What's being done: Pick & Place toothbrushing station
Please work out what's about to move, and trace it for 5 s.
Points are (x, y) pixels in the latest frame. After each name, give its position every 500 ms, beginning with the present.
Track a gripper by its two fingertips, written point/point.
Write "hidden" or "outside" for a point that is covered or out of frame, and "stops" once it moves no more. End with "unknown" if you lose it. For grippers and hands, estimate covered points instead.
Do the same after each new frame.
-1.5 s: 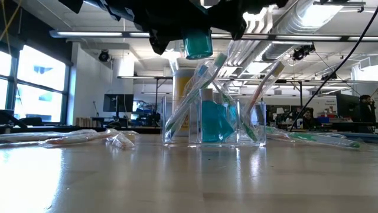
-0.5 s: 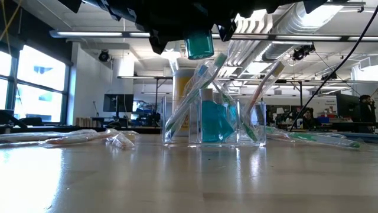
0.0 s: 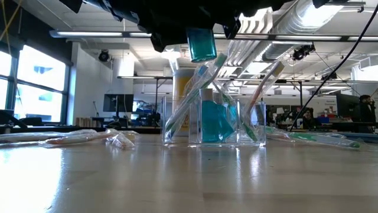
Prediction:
blue mouthwash bottle: (200, 36) (208, 58) (217, 79) (225, 101) (226, 101) (225, 101) (226, 100) (228, 100) (231, 100) (234, 96) (238, 88)
clear three-compartment organizer: (214, 122) (216, 122) (217, 122) (219, 122) (219, 122) (219, 122) (219, 122) (221, 122) (222, 122) (226, 122) (233, 122)
wrapped green toothbrush: (194, 97) (195, 98) (196, 99) (196, 101) (196, 101) (196, 101) (196, 100) (197, 100) (197, 100) (200, 98) (204, 94)
wrapped orange toothbrush with yellow bristles: (258, 96) (259, 96) (260, 96) (262, 96) (262, 96) (262, 96) (262, 96) (263, 96) (264, 95) (269, 95) (278, 93)
blue mouthwash bottle: (209, 116) (211, 116) (214, 116) (216, 115) (216, 115) (216, 115) (217, 115) (220, 115) (223, 115) (227, 115) (231, 114)
robot's left gripper: (211, 36)/(214, 24) (205, 47)/(210, 35) (203, 52)/(207, 40) stops
robot's right gripper: (184, 3)/(184, 11) (203, 37)/(206, 40) (200, 72)/(204, 73) (204, 81)/(210, 83) (203, 70)/(213, 75) (205, 73)/(210, 75) (205, 77)/(213, 80) (201, 87)/(209, 90) (200, 91)/(205, 92) (207, 78)/(211, 79) (215, 78)/(218, 80)

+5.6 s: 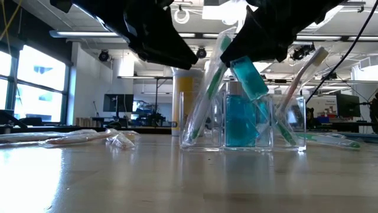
blue mouthwash bottle: (245, 71) (244, 70) (243, 72) (245, 72) (249, 85) (252, 94) (253, 93) (254, 93) (255, 92) (260, 109) (262, 114)
clear three-compartment organizer: (243, 122) (243, 122) (243, 122) (246, 122) (248, 122) (249, 122) stops
wrapped orange toothbrush with yellow bristles: (292, 90) (293, 89) (293, 89) (300, 87) (304, 86) (308, 85) (314, 83) stops
robot's left gripper: (191, 66)/(197, 61) (186, 72)/(192, 69) (194, 67)/(197, 55) (195, 91)/(200, 84) (198, 96)/(204, 90) (199, 95)/(205, 89) (199, 96)/(204, 90) (198, 96)/(204, 90) (199, 96)/(205, 89) (199, 95)/(205, 89) (194, 88)/(197, 82)
robot's right gripper: (221, 61)/(225, 65) (221, 59)/(225, 62) (221, 54)/(226, 57) (219, 55)/(224, 58) (226, 73)/(231, 75) (226, 86)/(232, 88) (232, 76)/(238, 82) (243, 44)/(246, 53) (241, 54)/(241, 54) (244, 83)/(244, 84) (247, 23)/(247, 23)

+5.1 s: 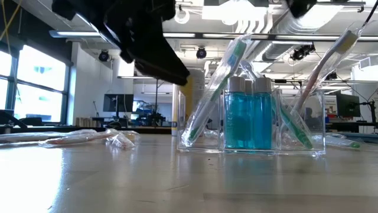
wrapped orange toothbrush: (87, 138) (87, 138) (87, 138) (89, 138) (87, 136) (93, 89) (145, 0) (165, 4) (178, 25) (190, 46) (200, 65)
robot's left gripper: (187, 83)/(189, 77) (111, 99)/(101, 100) (95, 111)/(100, 115) (97, 139)/(103, 145) (90, 149)/(91, 152) (99, 93)/(99, 94) outside outside (193, 23)/(193, 22) (204, 48)/(204, 46) (205, 71)/(204, 68)

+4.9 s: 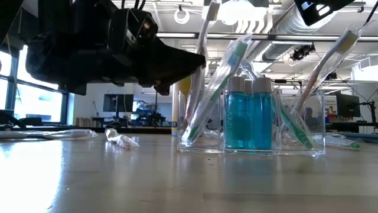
wrapped orange toothbrush: (200, 63) (201, 75) (202, 87) (201, 93) stops
robot's left gripper: (205, 65)/(204, 62) (202, 89)/(205, 83) (204, 74)/(205, 65) (190, 41)/(188, 31) (165, 23)/(164, 17) (153, 29)/(148, 21) (148, 43)/(141, 34) (148, 43)/(141, 33) (148, 39)/(141, 27) (145, 41)/(135, 26) (143, 48)/(133, 34)
robot's right gripper: outside outside outside outside outside outside outside (316, 69)/(316, 69) (319, 89)/(321, 88) (313, 116)/(322, 111) (314, 139)/(321, 132)

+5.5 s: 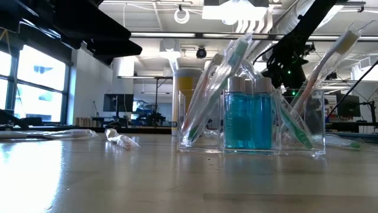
wrapped blue toothbrush: (305, 134) (305, 98) (297, 64) (270, 13) hidden hidden hidden (280, 22) (283, 57) (283, 75) (281, 81)
robot's left gripper: (142, 51)/(131, 38) (140, 50)/(129, 36) (143, 42)/(132, 26) (145, 40)/(134, 25) (143, 45)/(132, 32) (148, 34)/(139, 19) (152, 24)/(145, 7) (153, 26)/(147, 10) (152, 25)/(146, 10) (149, 39)/(142, 25) (146, 36)/(135, 19)
robot's right gripper: (321, 141)/(322, 140) (332, 103)/(332, 103) (314, 66)/(314, 66) (267, 11)/(267, 11) outside outside outside (280, 6)/(280, 5) (273, 33)/(273, 32) (273, 49)/(273, 49) (269, 55)/(269, 55)

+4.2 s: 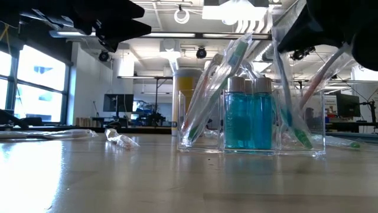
blue mouthwash bottle: (262, 114) (263, 114) (264, 114) (267, 114) (270, 114) stops
wrapped blue toothbrush: (283, 72) (282, 78) (281, 83) (282, 87) (285, 91) stops
wrapped orange toothbrush with yellow bristles: (317, 83) (317, 84) (317, 85) (320, 85) (323, 84) stops
blue mouthwash bottle: (236, 112) (237, 112) (238, 112) (241, 112) (245, 112) stops
robot's left gripper: (152, 29)/(145, 14) (147, 37)/(138, 22) (146, 35)/(135, 19) (146, 35)/(135, 18) (147, 32)/(136, 15) (147, 32)/(137, 15) (147, 33)/(137, 16) (147, 33)/(137, 17) (147, 34)/(136, 17) (146, 35)/(135, 19) (137, 50)/(124, 33)
robot's right gripper: (277, 48)/(277, 48) (272, 55)/(272, 55) (269, 55)/(269, 55) (270, 52)/(269, 52) (275, 62)/(275, 62) (276, 62)/(271, 58) (277, 38)/(268, 26) outside outside outside (287, 49)/(292, 47)

